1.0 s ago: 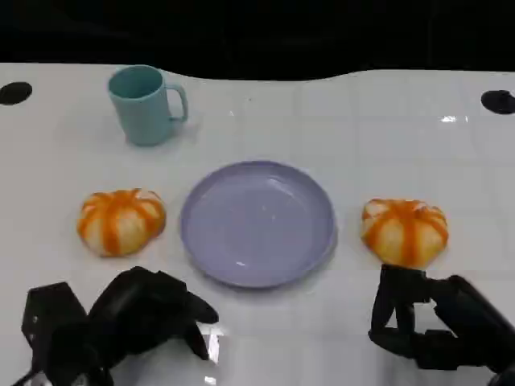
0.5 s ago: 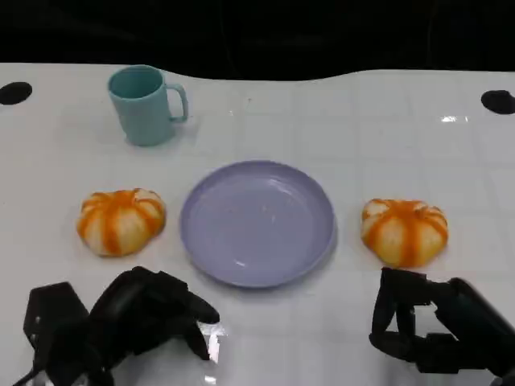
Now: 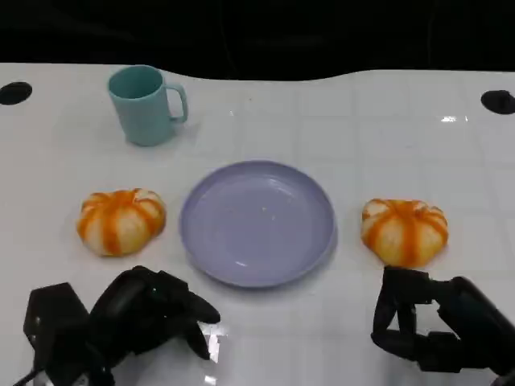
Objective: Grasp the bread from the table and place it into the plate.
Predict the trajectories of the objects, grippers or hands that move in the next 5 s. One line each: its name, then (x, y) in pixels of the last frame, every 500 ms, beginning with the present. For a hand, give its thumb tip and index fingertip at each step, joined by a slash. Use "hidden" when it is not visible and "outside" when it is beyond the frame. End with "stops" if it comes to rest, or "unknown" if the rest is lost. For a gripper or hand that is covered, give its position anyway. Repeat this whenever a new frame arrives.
round orange-striped bread: (405, 232) (405, 232) (405, 232) (405, 232) (405, 231) (406, 224) (407, 217) (385, 209) (331, 199) (290, 201) (280, 216)
right black robot hand: (373, 335)/(378, 331) (387, 307)/(366, 256) (409, 287)/(389, 200) (412, 284)/(390, 195) (409, 281)/(385, 200) (409, 266)/(392, 199) (410, 251)/(400, 197) (391, 239)/(381, 192) (341, 232)/(322, 180) (301, 233)/(280, 180) (289, 238)/(268, 182)

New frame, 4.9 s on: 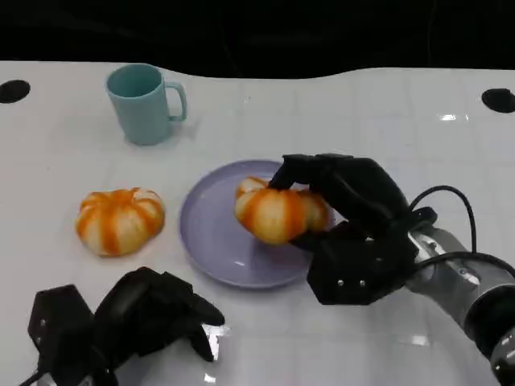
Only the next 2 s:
round orange-striped bread: (282, 210) (272, 239) stops
right black robot hand: (289, 240)/(270, 187) (289, 231)/(263, 161) (311, 247)/(283, 168) (342, 284)/(322, 244) (366, 314)/(352, 306)

